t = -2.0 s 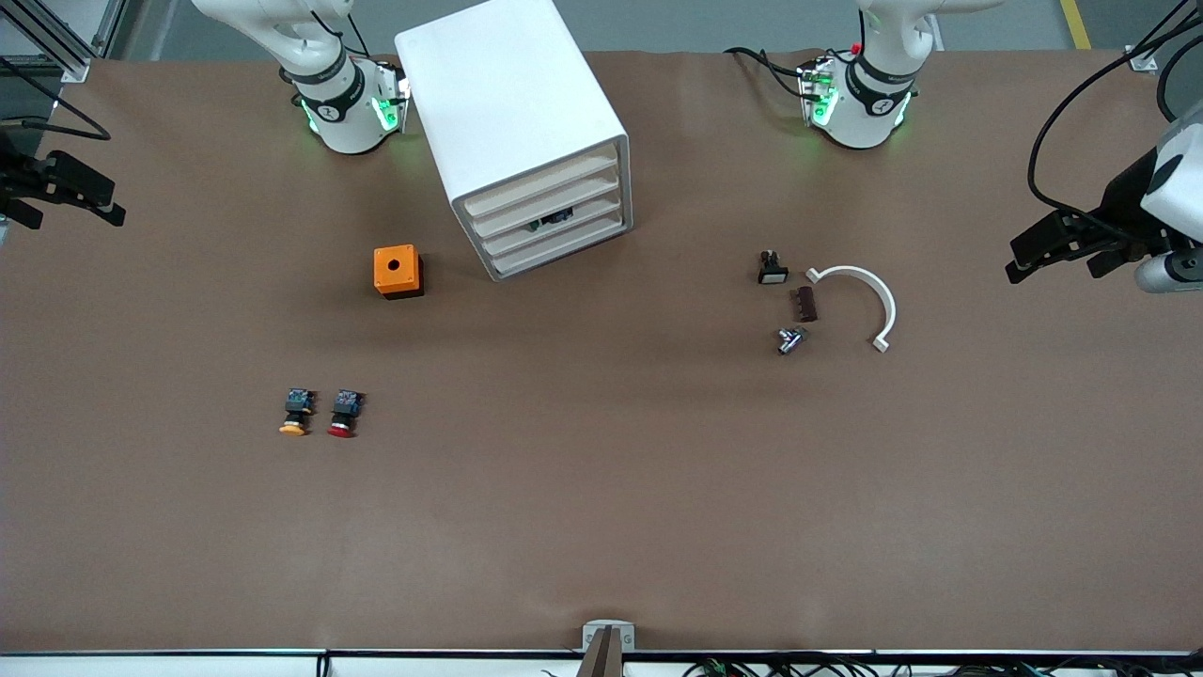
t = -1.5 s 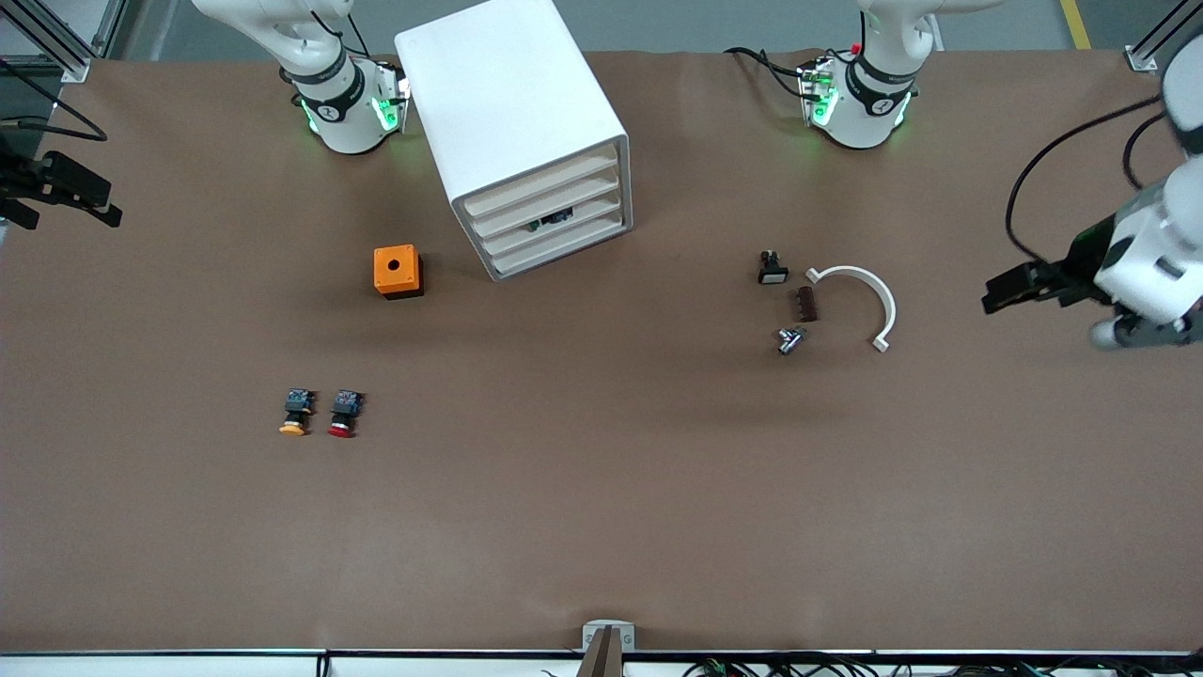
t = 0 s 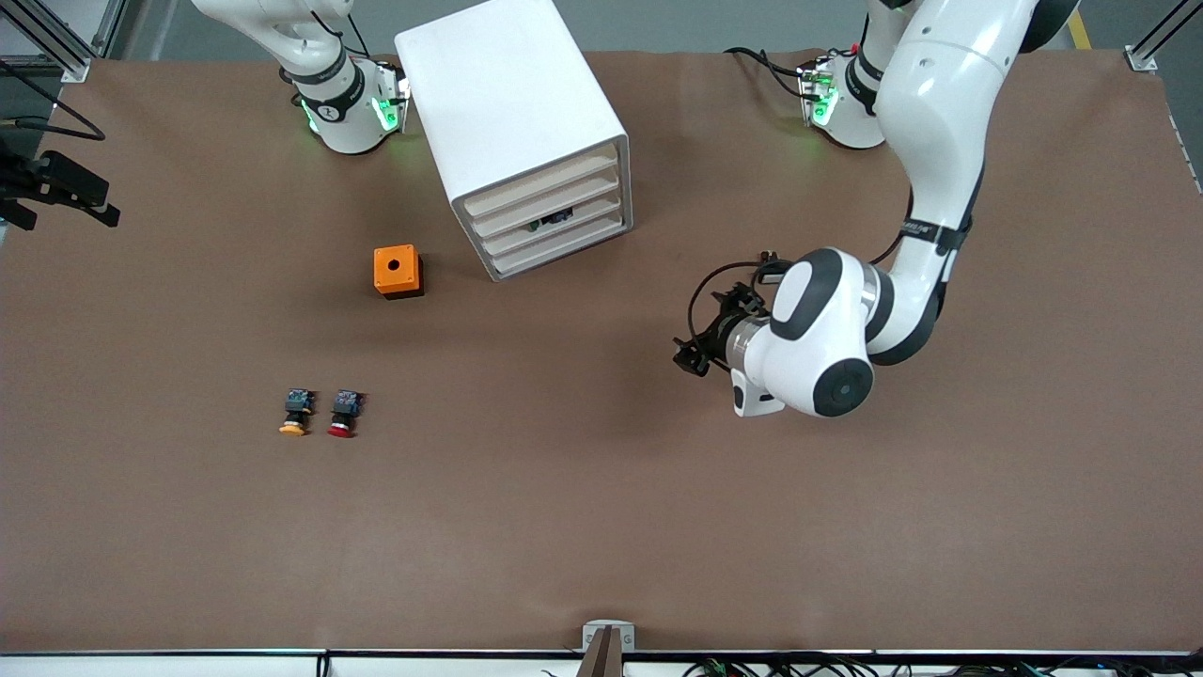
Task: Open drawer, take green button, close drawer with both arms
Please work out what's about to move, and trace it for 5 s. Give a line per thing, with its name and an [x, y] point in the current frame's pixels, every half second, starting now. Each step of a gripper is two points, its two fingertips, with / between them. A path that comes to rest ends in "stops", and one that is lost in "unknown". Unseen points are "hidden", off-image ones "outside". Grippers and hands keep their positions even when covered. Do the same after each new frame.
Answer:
green push button: [553, 220] [553, 220] [553, 220] [553, 220] [553, 220] [559, 231] [570, 252] [582, 273] stops
white drawer: [539, 197] [539, 197] [539, 197] [539, 197] [539, 197] [545, 207] [554, 225] [563, 243] stops
robot's left gripper: [679, 340]/[714, 299] [645, 322]/[655, 275] [618, 279]/[617, 242] [603, 243]/[602, 222] [595, 221]/[595, 203] [592, 203]/[592, 198] [597, 210]/[597, 206] [623, 262]/[622, 257] [628, 287]/[629, 268] [648, 340]/[672, 297] [687, 382]/[724, 349]
robot's right gripper: [37, 223]/[115, 220] [36, 224]/[114, 221] [36, 224]/[114, 221] [36, 222]/[115, 217] [36, 220]/[114, 216] [36, 218]/[115, 214] [38, 216]/[116, 212] [56, 232]/[132, 228] [79, 266]/[151, 262] [87, 277]/[157, 274] [140, 265]/[207, 275]

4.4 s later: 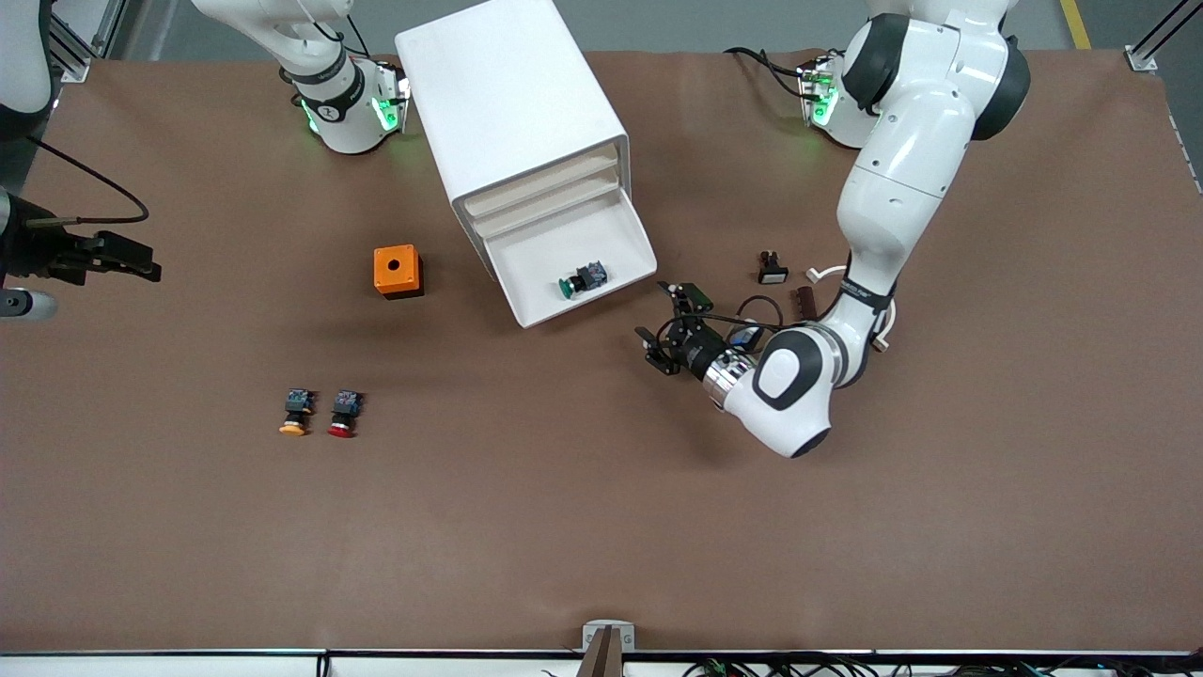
robot's left gripper: [639, 329]/[659, 286] [679, 372]/[715, 336] [718, 425]/[758, 394] [741, 458]/[782, 424] [752, 472]/[790, 433] [759, 474]/[795, 432] [759, 469]/[795, 429] [767, 452]/[810, 417] stops
robot's right gripper: [86, 278]/[156, 274] [125, 267]/[192, 275] [198, 254]/[260, 274] [264, 239]/[320, 269] [388, 225]/[435, 263] [461, 220]/[502, 260] [498, 230]/[533, 273] [536, 237]/[566, 279] [544, 243]/[572, 285] [559, 251]/[585, 292] [564, 256]/[590, 296]

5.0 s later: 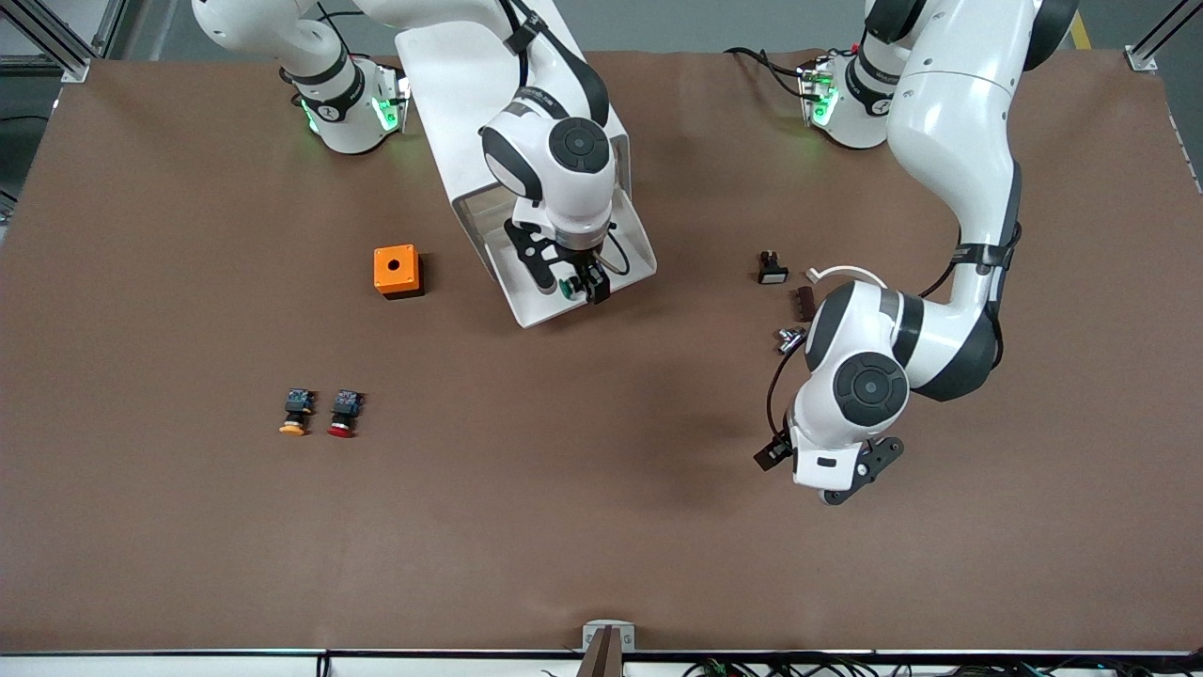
green push button: [583, 280] [583, 280] [583, 280] [583, 280] [583, 280] [580, 279] [566, 287] [541, 305] [499, 339] [457, 367] [424, 383]
robot's left gripper: [770, 454]/[812, 420] [770, 454]/[812, 420] [770, 456]/[812, 421] [771, 456]/[813, 422] [771, 456]/[813, 422] [765, 454]/[808, 420] [715, 428]/[761, 400] [672, 395]/[719, 372] [640, 372]/[687, 350] [619, 370]/[666, 351] [590, 348]/[635, 326]
robot's right gripper: [564, 256]/[590, 296] [566, 256]/[591, 296] [568, 258]/[592, 295] [572, 260]/[593, 292] [581, 268]/[593, 285] [578, 267]/[589, 284] [562, 276]/[577, 293] [539, 292]/[557, 307] [492, 331]/[512, 343] [461, 359]/[481, 367] [416, 377]/[437, 383]

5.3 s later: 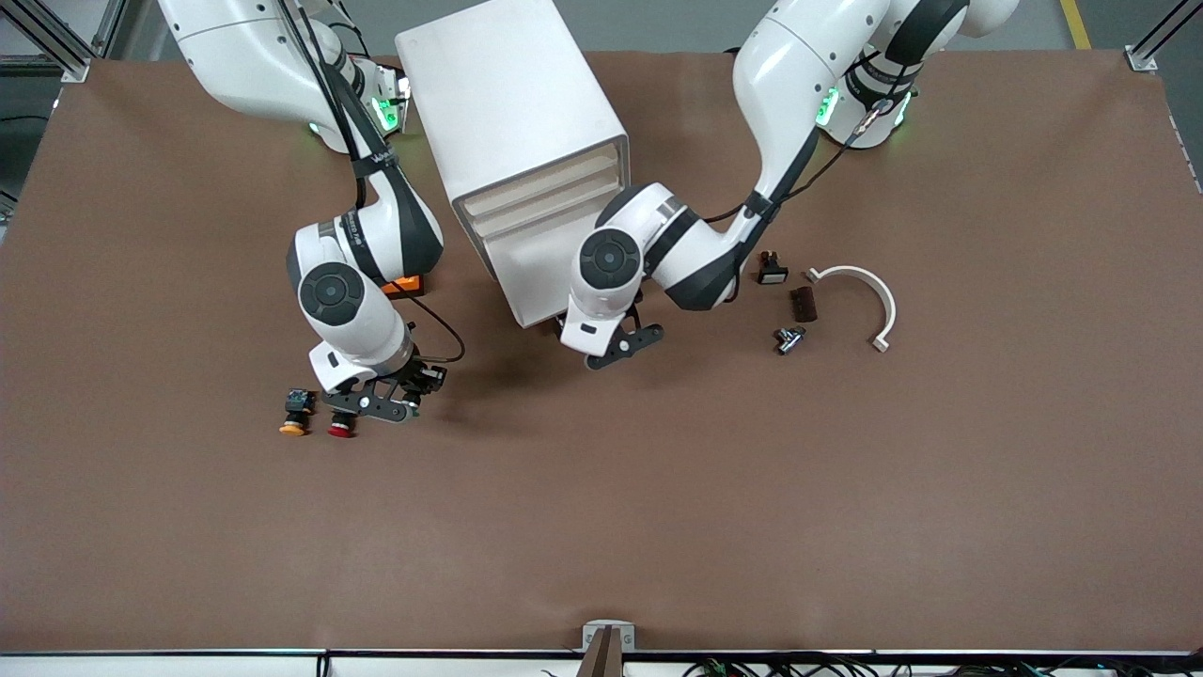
white drawer: [566, 250] [556, 230] [545, 210] [539, 197] stops
robot's left gripper: [570, 328]/[615, 307] [553, 299]/[597, 281] [540, 280]/[583, 261] [531, 257]/[572, 237] [529, 253]/[570, 233] [542, 293]/[584, 267] [625, 333]/[676, 307] [776, 326]/[835, 306] [896, 320]/[959, 307] [936, 307]/[1000, 296] [939, 310]/[1000, 299]
robot's right gripper: [405, 383]/[426, 388] [395, 392]/[415, 396] [396, 395]/[416, 399] [398, 395]/[418, 399] [401, 399]/[421, 403] [397, 399]/[426, 405] [380, 397]/[429, 406] [340, 400]/[392, 406] [257, 383]/[313, 386] [191, 347]/[252, 351] [147, 319]/[213, 324]

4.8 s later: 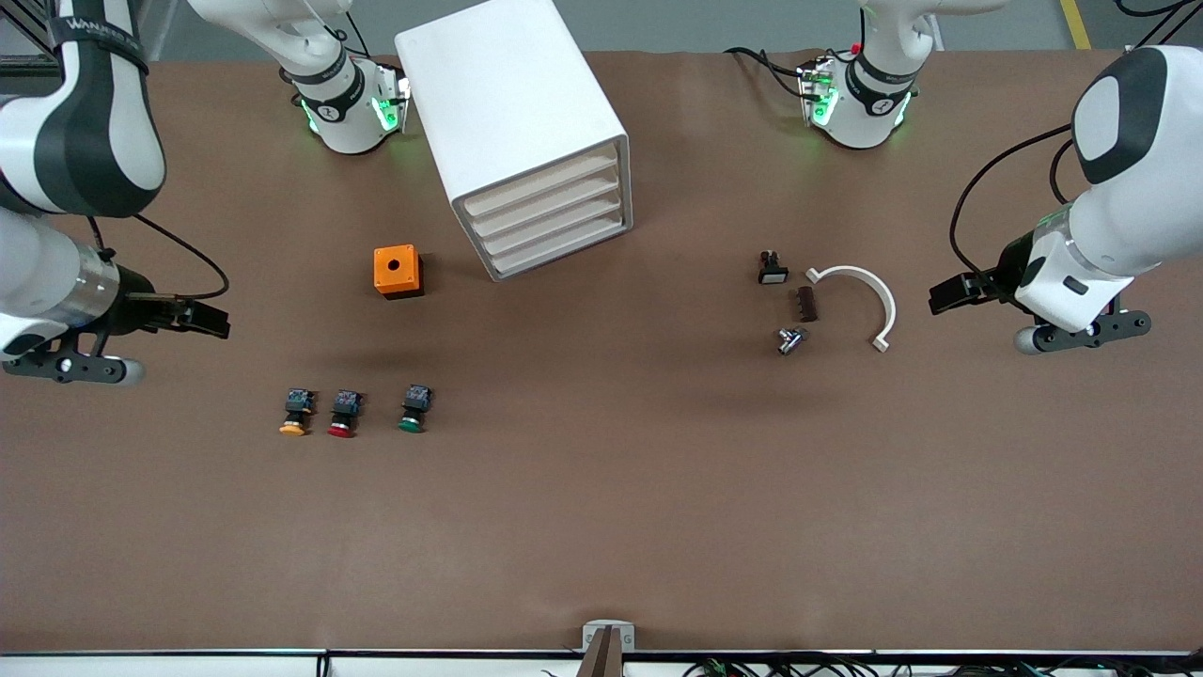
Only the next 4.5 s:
robot's left gripper: [934, 309]/[996, 298] [954, 310]/[1017, 299] [969, 299]/[1034, 288] [981, 307]/[1049, 296] [994, 311]/[1065, 302] [996, 307]/[1069, 298] [1008, 289]/[1083, 280] [1004, 284]/[1080, 275] [996, 268]/[1071, 259] [996, 267]/[1071, 258]
robot's right gripper: [160, 327]/[225, 332] [117, 305]/[185, 310] [83, 292]/[157, 294] [78, 293]/[152, 294] [72, 293]/[146, 294] [64, 290]/[139, 291] [44, 276]/[118, 280] [33, 258]/[110, 260] [21, 248]/[102, 248] [31, 232]/[110, 230]

